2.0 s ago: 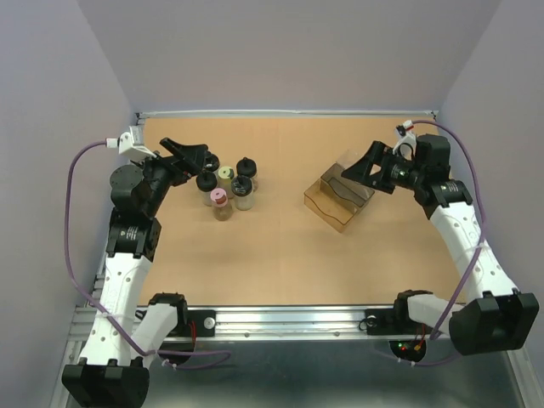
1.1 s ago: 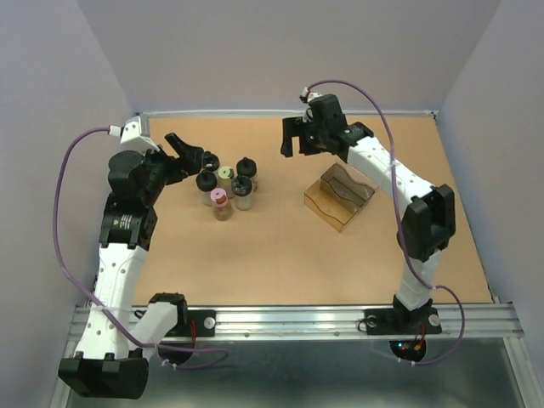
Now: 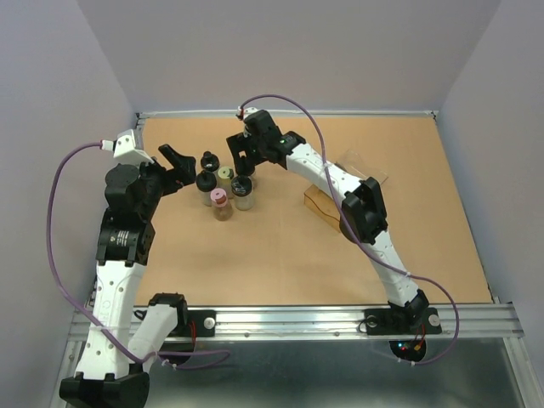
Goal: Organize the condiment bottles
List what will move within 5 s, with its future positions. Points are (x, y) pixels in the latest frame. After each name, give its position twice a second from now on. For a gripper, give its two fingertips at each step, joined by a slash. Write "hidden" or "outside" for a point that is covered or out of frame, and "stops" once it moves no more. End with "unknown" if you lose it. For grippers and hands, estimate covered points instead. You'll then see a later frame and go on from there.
black-capped jar of white granules: (243, 192) (243, 192) (243, 192) (243, 192) (243, 192) (243, 192) (242, 194) (279, 195) (331, 156) (352, 147) (354, 151)
robot's left gripper: (165, 167)/(193, 158) (164, 169)/(192, 159) (164, 169)/(191, 159) (164, 170)/(191, 159) (164, 173)/(191, 162) (163, 175)/(191, 164) (162, 175)/(190, 164) (166, 177)/(193, 166) (171, 176)/(197, 166) stops
robot's right gripper: (236, 164)/(259, 154) (243, 158)/(267, 149) (247, 146)/(273, 136) (267, 204)/(289, 190) (245, 207)/(264, 190) (232, 199)/(251, 183) (231, 194)/(243, 184) (266, 201)/(283, 191) (332, 147)/(354, 149) (347, 137)/(368, 141) (347, 140)/(367, 144)

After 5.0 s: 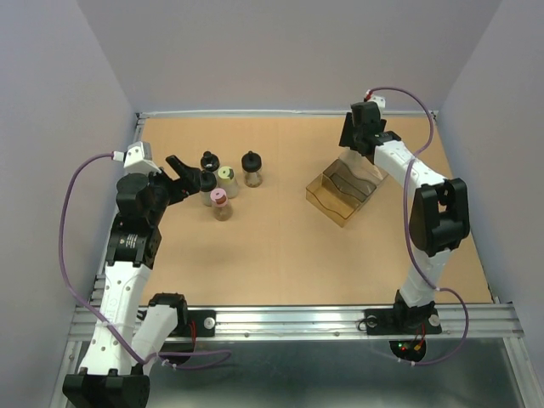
black-capped jar of brown spice: (252, 169) (252, 169) (252, 169) (252, 169) (252, 169) (253, 169) (253, 168) (264, 165) (315, 158) (376, 171) (375, 164)
robot's right gripper: (347, 140)/(367, 144) (342, 151)/(361, 155) (343, 148)/(370, 153) (322, 143)/(347, 138) (269, 187)/(289, 173) (251, 176)/(271, 163) (239, 171)/(258, 159) (246, 167)/(262, 159) (311, 146)/(334, 144) (371, 159)/(392, 165) (370, 151)/(390, 158)

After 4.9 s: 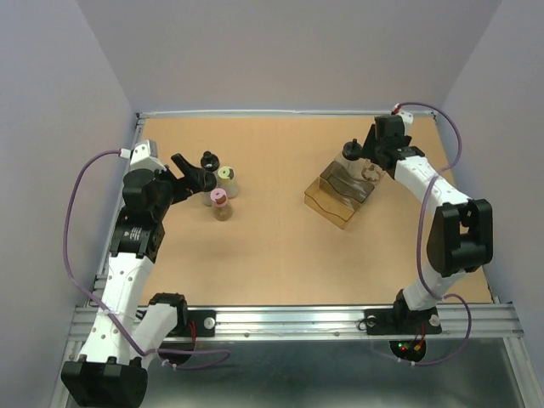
pink-capped spice bottle: (221, 204) (221, 204) (221, 204) (221, 204) (221, 204) (221, 204) (221, 204) (254, 210) (334, 166) (354, 180) (354, 185)
robot's left gripper: (177, 179)/(202, 170) (175, 180)/(202, 170) (173, 180)/(199, 170) (170, 182)/(197, 171) (165, 184)/(192, 172) (160, 187)/(187, 174) (159, 190)/(186, 177) (163, 190)/(190, 177) (170, 189)/(197, 177) stops
robot's right gripper: (369, 152)/(389, 159) (367, 155)/(386, 162) (363, 151)/(389, 160) (364, 127)/(392, 135) (261, 205)/(282, 191) (219, 215)/(239, 199) (211, 203)/(223, 194) (246, 205)/(259, 197) (330, 152)/(347, 154) (353, 171)/(368, 175) (352, 181)/(369, 185)

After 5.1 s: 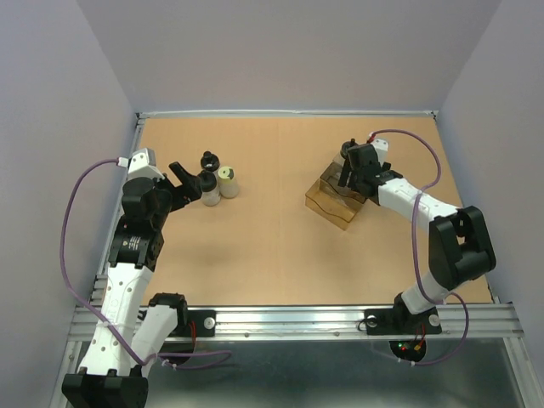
yellow-capped spice bottle: (228, 182) (228, 182) (228, 182) (228, 182) (228, 182) (230, 182) (250, 173) (306, 148) (330, 164) (334, 175) (335, 178)
robot's left gripper: (171, 187)/(198, 178) (198, 170)/(227, 166) (222, 162)/(248, 162) (220, 169)/(244, 169) (217, 170)/(241, 169) (219, 173)/(239, 172) (236, 172)/(252, 173) (303, 132)/(319, 137) (328, 154)/(342, 160) (329, 163)/(343, 170) (321, 159)/(345, 170)
robot's right gripper: (347, 180)/(370, 186) (349, 166)/(378, 173) (353, 163)/(384, 169) (355, 164)/(386, 170) (355, 166)/(386, 171) (355, 166)/(386, 171) (359, 165)/(390, 171) (380, 163)/(411, 175) (392, 167)/(422, 183) (393, 172)/(424, 188) (390, 173)/(421, 188)

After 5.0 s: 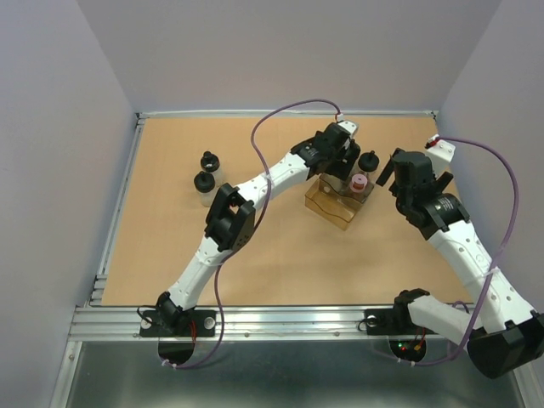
black-capped jar of white powder: (207, 189) (207, 189) (207, 189) (207, 189) (208, 188) (223, 189) (271, 187) (332, 180) (340, 190) (346, 199) (343, 203)
robot's left gripper: (322, 160)/(345, 172) (233, 121)/(265, 122) (188, 168)/(216, 165) (193, 177)/(220, 175) (195, 186)/(217, 185) (194, 197)/(216, 195) (268, 161)/(290, 167) (323, 171)/(343, 181) (332, 182)/(352, 192) (337, 191)/(356, 202) (335, 197)/(353, 208)
robot's right gripper: (390, 173)/(421, 188) (380, 177)/(410, 190) (369, 179)/(400, 190) (370, 178)/(400, 188) (370, 178)/(400, 188) (371, 178)/(401, 188) (382, 174)/(412, 188) (407, 176)/(437, 196) (415, 180)/(444, 201) stops

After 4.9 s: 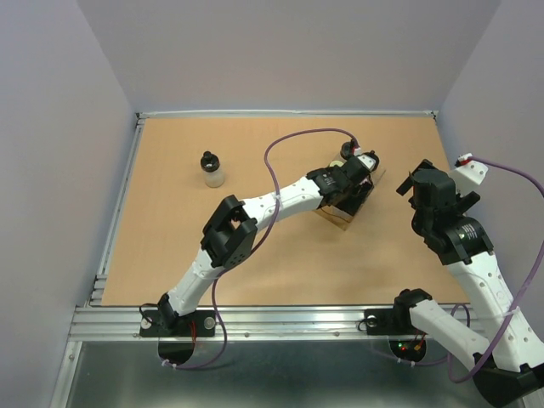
black-capped jar of white powder: (212, 169) (212, 169) (212, 169) (212, 169) (212, 169) (212, 169) (213, 168) (240, 159) (295, 163) (318, 178) (325, 186)
robot's left gripper: (334, 197)/(353, 208) (332, 186)/(356, 200) (254, 130)/(284, 133) (190, 124)/(219, 121) (197, 152)/(224, 151) (199, 170)/(225, 169) (203, 167)/(223, 166) (216, 163)/(237, 164) (292, 150)/(313, 157) (311, 173)/(330, 182) (317, 177)/(337, 186)
robot's right gripper: (414, 180)/(444, 201) (412, 180)/(442, 200) (406, 181)/(436, 200) (397, 183)/(428, 200) (396, 183)/(427, 200) (395, 184)/(426, 200) (395, 184)/(426, 200) (395, 183)/(426, 199) stops

